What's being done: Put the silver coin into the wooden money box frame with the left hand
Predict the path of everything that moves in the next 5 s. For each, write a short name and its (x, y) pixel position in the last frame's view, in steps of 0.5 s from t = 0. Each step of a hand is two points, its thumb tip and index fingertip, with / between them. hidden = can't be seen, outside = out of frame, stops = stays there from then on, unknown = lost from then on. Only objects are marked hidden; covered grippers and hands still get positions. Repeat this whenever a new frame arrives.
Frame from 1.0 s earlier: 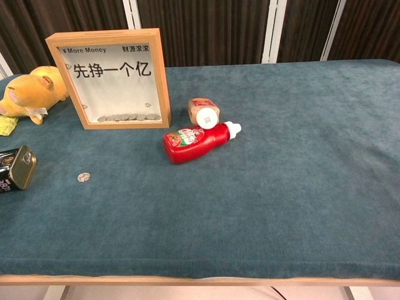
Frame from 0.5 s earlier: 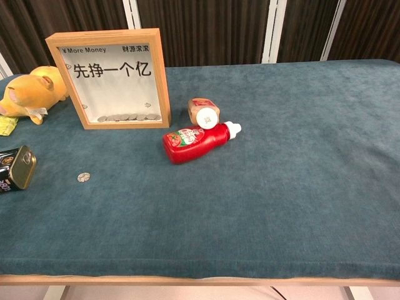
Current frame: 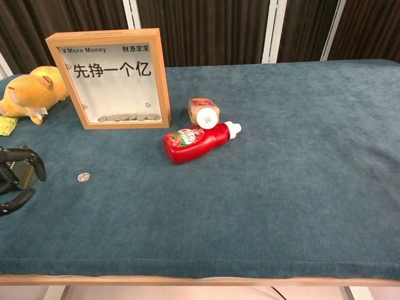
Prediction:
silver coin: (84, 178) (84, 178) (84, 178) (84, 178) (84, 178) (84, 177) (84, 177) (84, 176) (82, 177) (80, 177) (81, 170)
left robot hand: (33, 191)/(44, 179) (67, 185)/(75, 172) (73, 184)/(81, 170) (78, 184)/(84, 171) (80, 184)/(86, 174) (81, 183)/(86, 174) (82, 182)/(87, 175) (82, 181)/(87, 174) (81, 180)/(84, 174) (79, 178)/(81, 174) (78, 170)/(81, 166)

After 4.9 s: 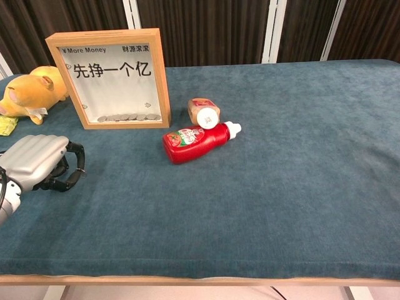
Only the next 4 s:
silver coin: (81, 172) (79, 156) (27, 2) hidden (107, 13) (107, 21) (106, 26) (105, 31) (121, 116)
left robot hand: (79, 172)/(81, 168) (76, 156)/(79, 152) (19, 2)/(23, 0) outside (102, 15)/(106, 8) (102, 23)/(106, 16) (101, 28)/(104, 21) (101, 31)/(104, 24) (99, 31)/(105, 14)

